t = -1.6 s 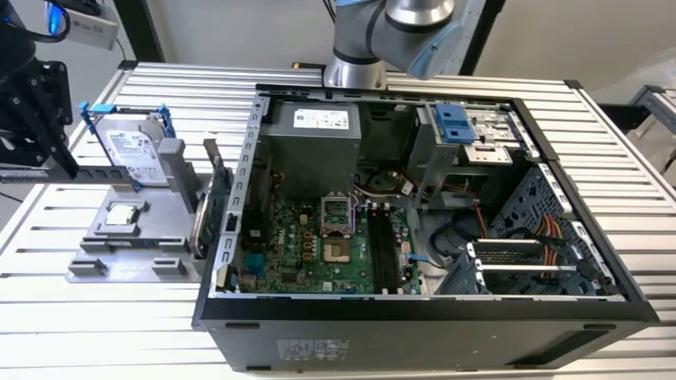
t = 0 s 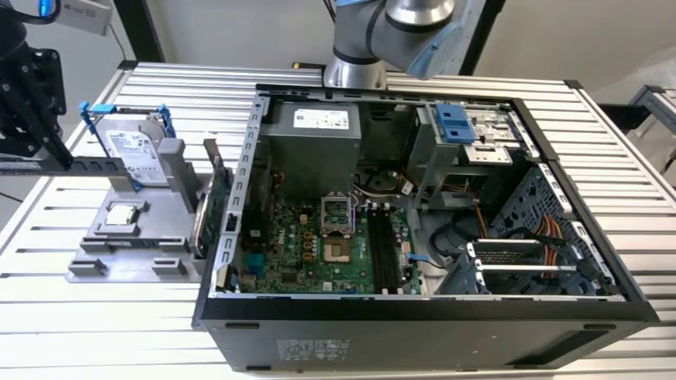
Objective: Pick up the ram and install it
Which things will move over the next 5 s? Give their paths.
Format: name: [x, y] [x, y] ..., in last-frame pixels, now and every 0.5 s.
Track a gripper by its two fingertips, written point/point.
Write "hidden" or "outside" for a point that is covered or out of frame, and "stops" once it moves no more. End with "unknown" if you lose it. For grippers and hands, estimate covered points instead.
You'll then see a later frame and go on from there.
RAM stick: [54, 167] [54, 166] [53, 165] [53, 164] [57, 164] [62, 164] [68, 164] [73, 164] [79, 164] [84, 164] [88, 164]
gripper: [61, 164]/[61, 164] [59, 162]/[59, 162] [59, 161]/[59, 161] [59, 161]/[59, 161] [62, 161]/[62, 161] [68, 162]/[68, 162] [73, 162]/[73, 162] [79, 162]/[79, 162] [86, 162]/[86, 162] [92, 162]/[92, 162] [93, 162]/[93, 162]

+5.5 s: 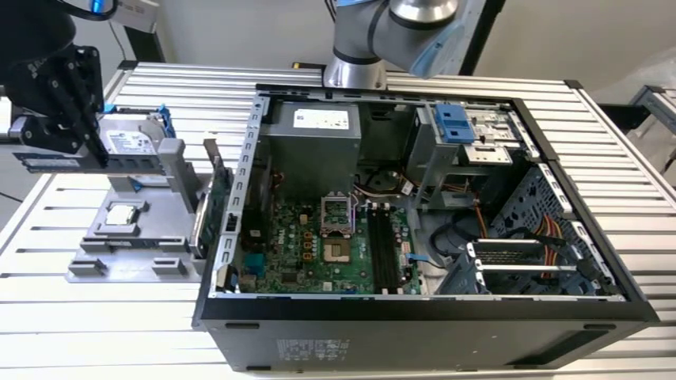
RAM stick: [91, 164] [96, 164] [100, 164] [106, 164] [111, 164] [116, 164] [122, 164] [129, 164] [137, 164] [145, 165] [153, 165]
gripper: [97, 162]/[97, 162] [102, 162]/[102, 162] [107, 162]/[107, 162] [112, 162]/[112, 162] [118, 162]/[118, 162] [123, 162]/[123, 162] [129, 162]/[129, 162] [136, 163]/[136, 163] [144, 163]/[144, 163] [152, 163]/[152, 163] [160, 163]/[160, 163]

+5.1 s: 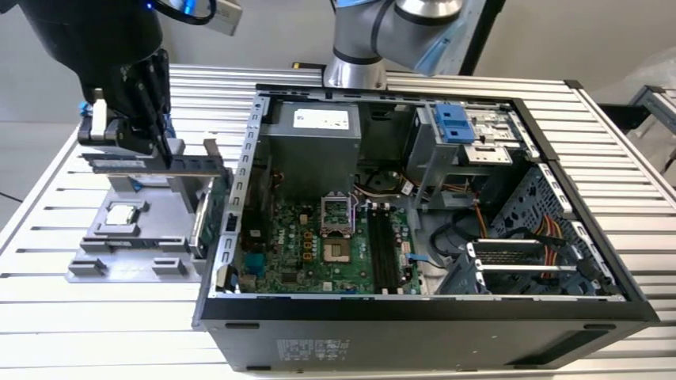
RAM stick: [154, 165] [162, 165] [169, 165] [177, 165] [184, 165] [192, 165] [199, 165] [209, 166] [220, 166] [229, 166] [238, 166]
gripper: [162, 163]/[162, 163] [170, 163]/[170, 163] [177, 163]/[177, 163] [183, 163]/[183, 163] [190, 163]/[190, 163] [198, 163]/[198, 163] [208, 164]/[208, 164] [218, 164]/[218, 164] [228, 164]/[228, 164] [237, 164]/[237, 164] [245, 164]/[245, 164]

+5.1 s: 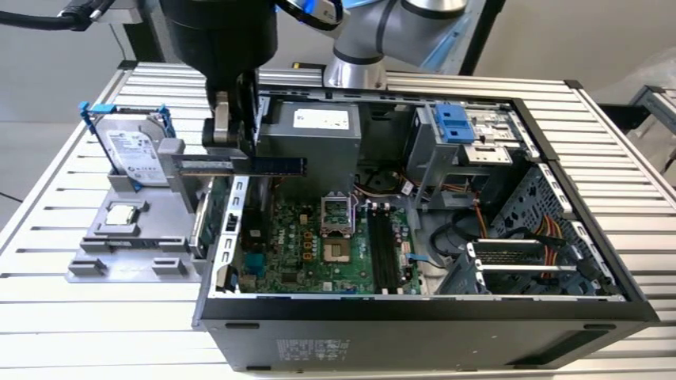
RAM stick: [240, 166] [247, 166] [254, 166] [260, 166] [266, 166] [272, 166] [278, 166] [284, 166] [291, 166] [299, 166] [307, 166]
gripper: [247, 164]/[247, 164] [254, 164]/[254, 164] [261, 164]/[261, 164] [267, 164]/[267, 164] [273, 165]/[273, 165] [279, 165]/[279, 165] [285, 165]/[285, 165] [291, 165]/[291, 165] [299, 165]/[299, 165] [307, 165]/[307, 165] [316, 165]/[316, 165]

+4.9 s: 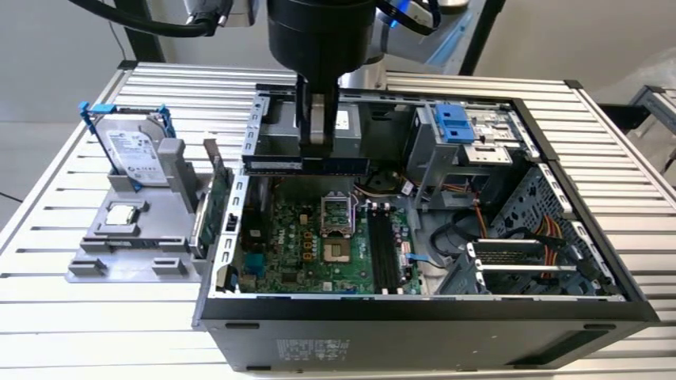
RAM stick: [305, 166] [314, 166] [322, 166] [331, 166] [339, 166] [346, 166] [352, 166] [356, 166] [361, 166] [367, 166] [373, 167]
gripper: [314, 165]/[314, 165] [322, 165]/[322, 165] [330, 165]/[330, 165] [338, 166]/[338, 166] [346, 166]/[346, 166] [353, 166]/[353, 166] [359, 166]/[359, 166] [364, 166]/[364, 166] [368, 166]/[368, 166] [375, 166]/[375, 166] [380, 166]/[380, 166]

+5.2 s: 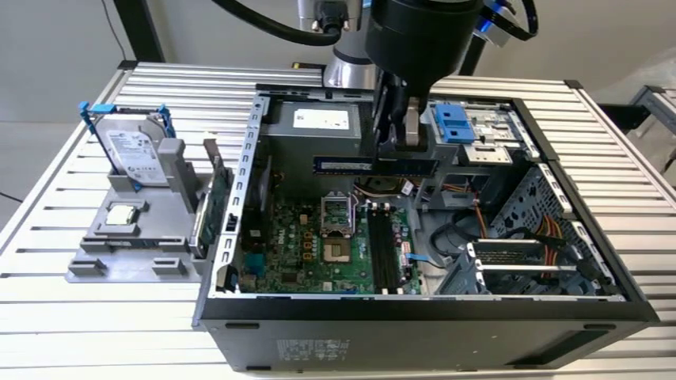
RAM stick: [375, 167] [377, 167] [380, 166] [383, 166] [388, 166] [393, 166] [399, 167] [404, 167] [408, 167] stops
gripper: [381, 166]/[381, 166] [383, 166]/[383, 166] [384, 166]/[384, 166] [387, 166]/[387, 166] [393, 166]/[393, 166] [399, 166]/[399, 166] [405, 167]/[405, 167] [410, 167]/[410, 167] stops

